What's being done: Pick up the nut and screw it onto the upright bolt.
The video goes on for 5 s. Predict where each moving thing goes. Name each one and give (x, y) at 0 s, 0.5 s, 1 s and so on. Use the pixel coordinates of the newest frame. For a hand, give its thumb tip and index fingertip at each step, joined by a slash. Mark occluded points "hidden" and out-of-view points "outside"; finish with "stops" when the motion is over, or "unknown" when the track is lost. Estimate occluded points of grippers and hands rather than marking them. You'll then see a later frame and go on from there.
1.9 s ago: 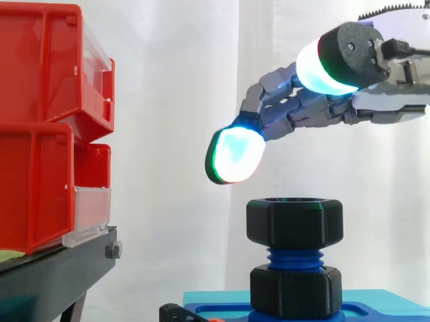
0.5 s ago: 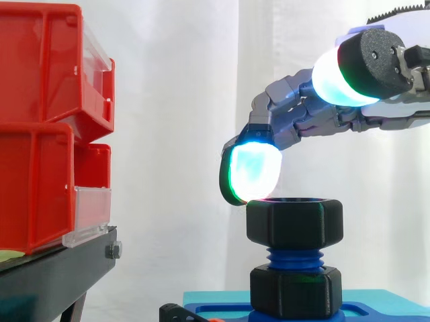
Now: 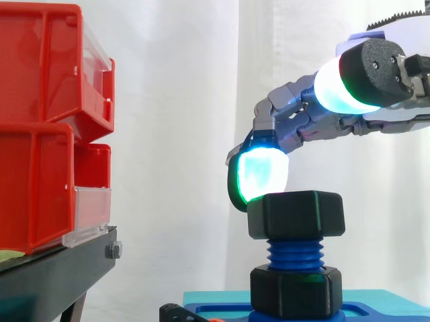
black hex nut: (296, 215) (295, 217) (296, 225) stops
robot hand with glowing fingertips: (321, 90)/(262, 204) (326, 119)/(283, 213) (327, 135)/(304, 220) (333, 101)/(318, 193) (330, 54)/(276, 164) (319, 54)/(234, 166) (314, 55)/(219, 170) (311, 56)/(212, 173) (315, 71)/(213, 190) (325, 100)/(224, 214) (327, 112)/(226, 216)

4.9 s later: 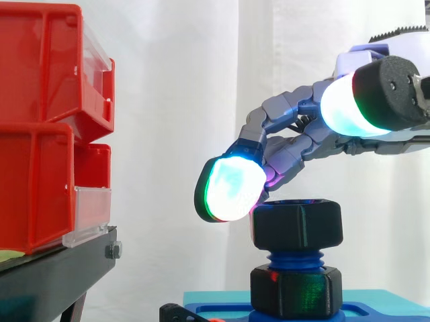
robot hand with glowing fingertips: (327, 107)/(224, 215) (327, 121)/(237, 218) (324, 108)/(256, 207) (320, 101)/(257, 201) (317, 93)/(232, 195) (314, 87)/(211, 191) (325, 104)/(224, 211) (327, 117)/(236, 219) (330, 122)/(248, 221) (335, 125)/(261, 223) (333, 117)/(249, 213)

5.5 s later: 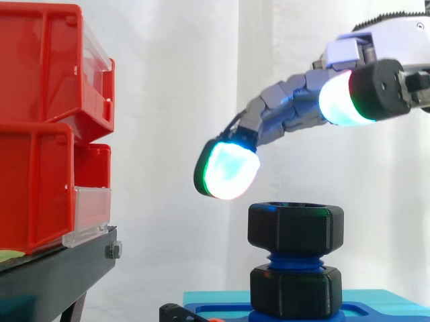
robot hand with glowing fingertips: (325, 101)/(220, 194) (334, 85)/(225, 203) (337, 107)/(232, 213) (334, 113)/(253, 217) (335, 106)/(248, 208) (335, 99)/(244, 199) (333, 92)/(236, 193) (320, 92)/(213, 198) (320, 109)/(213, 214) (327, 134)/(229, 234) (324, 132)/(251, 228)

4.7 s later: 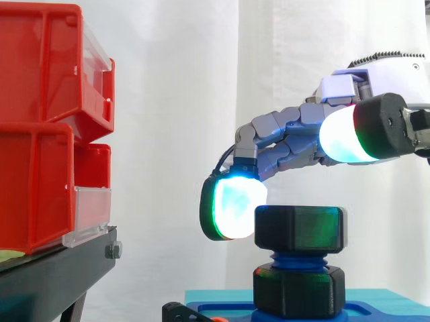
robot hand with glowing fingertips: (326, 136)/(234, 233) (322, 129)/(261, 225) (320, 114)/(282, 211) (321, 104)/(250, 205) (322, 106)/(251, 209) (323, 111)/(263, 215) (324, 117)/(279, 220) (321, 114)/(259, 217) (331, 96)/(242, 208) (334, 97)/(261, 206) (333, 104)/(288, 207)

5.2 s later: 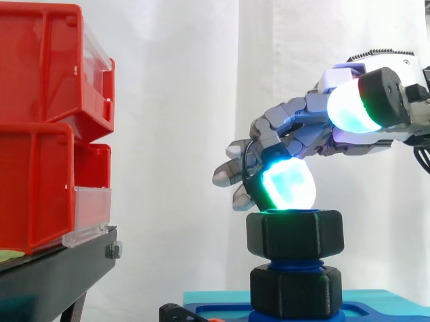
robot hand with glowing fingertips: (333, 107)/(298, 207) (328, 87)/(294, 195) (328, 41)/(256, 165) (310, 27)/(215, 157) (285, 34)/(193, 169) (292, 51)/(193, 192) (302, 64)/(199, 205) (309, 72)/(206, 210) (313, 85)/(211, 219) (318, 103)/(217, 234) (320, 105)/(232, 232)

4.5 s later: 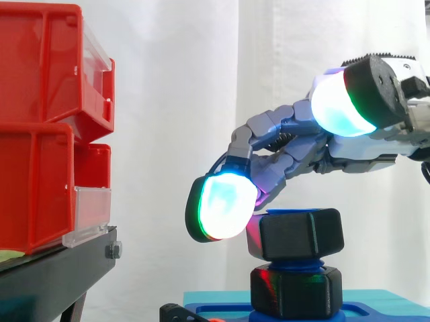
robot hand with glowing fingertips: (318, 103)/(217, 234) (320, 105)/(232, 232) (323, 107)/(247, 230) (325, 109)/(262, 227) (333, 66)/(263, 186) (329, 65)/(225, 184) (323, 69)/(216, 196) (338, 116)/(230, 236) (337, 118)/(235, 235) (334, 118)/(252, 232) (333, 117)/(271, 225)

